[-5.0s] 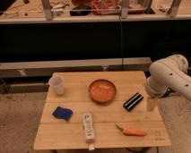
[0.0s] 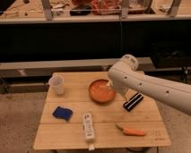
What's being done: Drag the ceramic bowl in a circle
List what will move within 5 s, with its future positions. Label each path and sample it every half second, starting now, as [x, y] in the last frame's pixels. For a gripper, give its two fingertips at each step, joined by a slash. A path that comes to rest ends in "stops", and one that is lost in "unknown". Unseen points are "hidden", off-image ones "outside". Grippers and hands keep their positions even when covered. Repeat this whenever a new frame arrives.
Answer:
orange ceramic bowl: [102, 91] [102, 92] [101, 93] [100, 94] [99, 95] [99, 96] [98, 97] [97, 98] [97, 99] [96, 100] [95, 101]
robot's right gripper: [126, 100]/[106, 90] [123, 101]/[104, 91] [122, 101]/[103, 93] [122, 102]/[104, 94] [122, 102]/[105, 94] [123, 104]/[106, 96] [123, 105]/[107, 98] [118, 104]/[113, 102] [116, 106]/[114, 105] [112, 105]/[110, 105] [109, 104]/[107, 103]

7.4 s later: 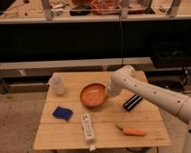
orange ceramic bowl: [94, 96] [100, 94] [106, 93] [113, 97] [106, 102] [99, 100] [101, 95] [106, 90] [113, 95] [108, 101] [107, 96]
robot's right gripper: [108, 97]/[106, 97] [108, 94]/[106, 93] [119, 99]/[118, 98] [126, 105]/[124, 104] [118, 109]/[117, 108] [113, 105]/[111, 104] [110, 95]/[109, 94] [119, 94]/[117, 93] [127, 103]/[126, 101] [119, 109]/[117, 108] [108, 105]/[106, 104]

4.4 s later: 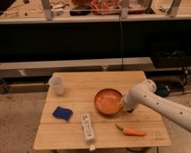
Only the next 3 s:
orange ceramic bowl: [109, 102] [107, 97] [105, 92] [105, 90] [108, 97] [106, 101] [97, 98]
robot's right gripper: [121, 109]/[119, 108] [110, 107]/[108, 106] [109, 95]/[107, 95] [119, 93]/[118, 92] [127, 103]/[126, 101] [118, 110]/[116, 110] [109, 103]/[107, 102]

